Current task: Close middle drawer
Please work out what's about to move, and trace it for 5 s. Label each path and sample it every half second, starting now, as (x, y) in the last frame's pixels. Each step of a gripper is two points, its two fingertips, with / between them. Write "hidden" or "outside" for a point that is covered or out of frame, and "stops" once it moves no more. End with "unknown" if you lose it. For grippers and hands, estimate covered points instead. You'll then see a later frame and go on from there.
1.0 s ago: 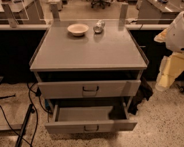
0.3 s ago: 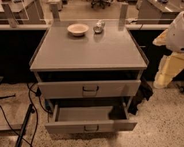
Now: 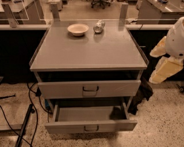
robot gripper: (152, 81)/(151, 54) (145, 84)/(146, 75) (139, 99)/(139, 96) (135, 105)/(135, 102) (137, 113)/(137, 109) (139, 123)/(139, 120) (136, 131)/(136, 129) (129, 135)/(129, 132) (128, 135)/(128, 133) (124, 134)/(124, 131) (120, 132)/(120, 129)

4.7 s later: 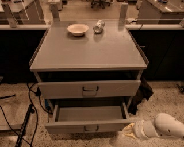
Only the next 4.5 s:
gray drawer with black handle: (91, 114) (91, 114) (91, 113) (90, 112) (90, 110) (90, 106) (90, 103) (90, 101) (90, 100) (90, 99)
robot gripper: (123, 133)/(123, 131) (119, 131)/(119, 128) (116, 129)/(116, 127) (114, 127)/(114, 125) (113, 124)/(113, 121) (111, 119)/(112, 116) (110, 115)/(110, 113) (109, 114)/(110, 112) (109, 113)/(109, 111) (108, 113)/(108, 111)

